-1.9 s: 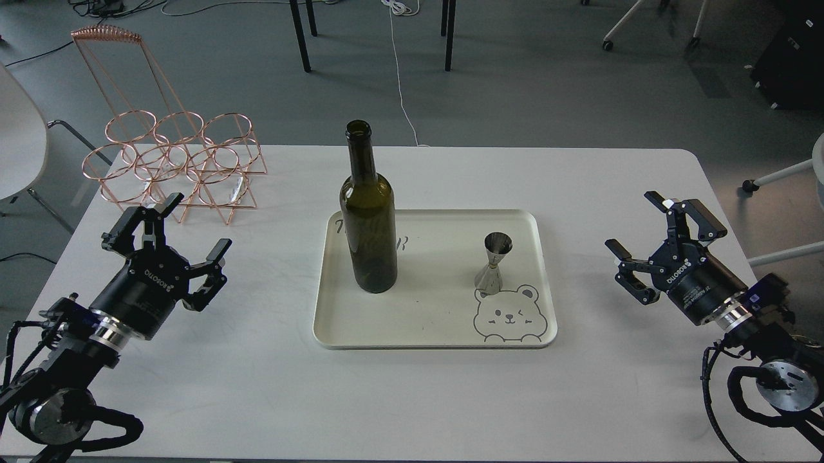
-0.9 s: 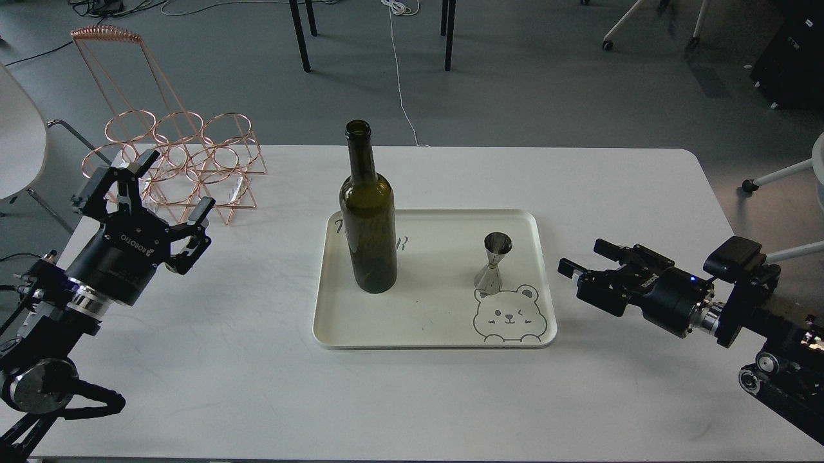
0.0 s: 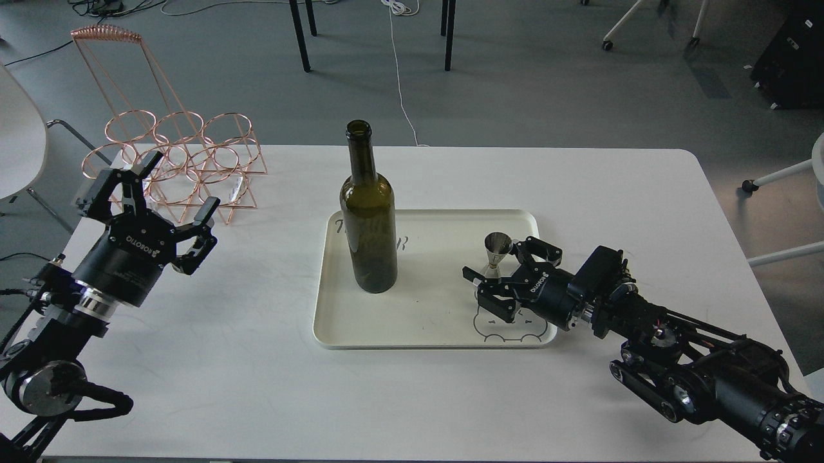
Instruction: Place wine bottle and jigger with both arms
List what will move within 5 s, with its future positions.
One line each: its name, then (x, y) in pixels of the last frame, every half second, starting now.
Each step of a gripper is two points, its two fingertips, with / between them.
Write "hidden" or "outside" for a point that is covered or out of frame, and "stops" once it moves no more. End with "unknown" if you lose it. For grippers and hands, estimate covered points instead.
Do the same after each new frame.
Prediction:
steel jigger: (493, 264) (503, 260) (543, 238) (629, 221) (647, 235) (644, 241) stops
robot's left gripper: (157, 153)/(213, 195) (158, 151)/(214, 192) (158, 152)/(214, 193) (160, 153)/(216, 194) (163, 155)/(218, 196) (164, 155)/(219, 197) (166, 156)/(221, 198) (168, 157)/(223, 199) (165, 156)/(221, 197) (161, 142)/(214, 187) (279, 147)/(247, 126)
robot's right gripper: (466, 267)/(483, 249) (473, 261)/(476, 258) (509, 209)/(512, 206) (615, 196)/(619, 195) (632, 217)/(637, 216) (619, 221)/(650, 215) (615, 240)/(657, 228) (664, 284)/(706, 269) (656, 135)/(658, 167) (595, 95)/(557, 144) (573, 144)/(538, 190)

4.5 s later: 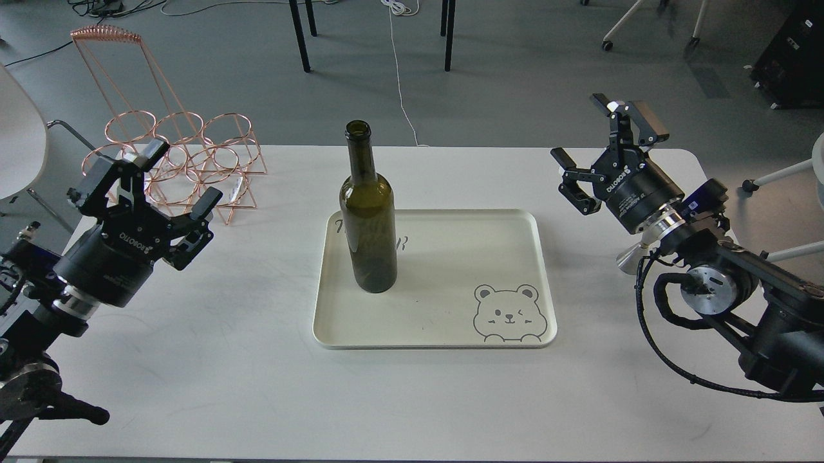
dark green wine bottle: (369, 219) (369, 219) (369, 219) (369, 219) (369, 219) (374, 203) (257, 108) (176, 63) (181, 73) (183, 83) (184, 88)
robot's left gripper: (166, 142)/(217, 187) (285, 149)/(251, 125) (348, 183)/(313, 144) (379, 181)/(346, 143) (398, 165)/(379, 143) (395, 150)/(390, 145) (275, 5)/outside outside outside outside (176, 2)/outside
robot's right gripper: (591, 100)/(553, 149) (574, 145)/(539, 190) (572, 151)/(540, 197) (572, 152)/(540, 198) (570, 154)/(539, 200) (570, 156)/(539, 202) (567, 159)/(537, 205) (561, 164)/(533, 210) stops

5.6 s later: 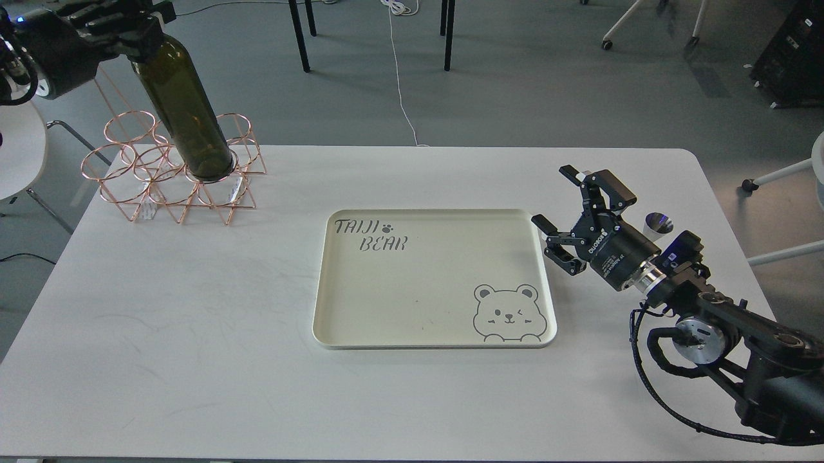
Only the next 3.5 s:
dark green wine bottle: (179, 94) (191, 109) (201, 128) (205, 146) stops
robot's left gripper: (165, 2)/outside (185, 22)/(176, 19) (201, 55)/(191, 52) (206, 79)/(192, 76) (215, 86)/(178, 78) (214, 69)/(172, 59) outside outside

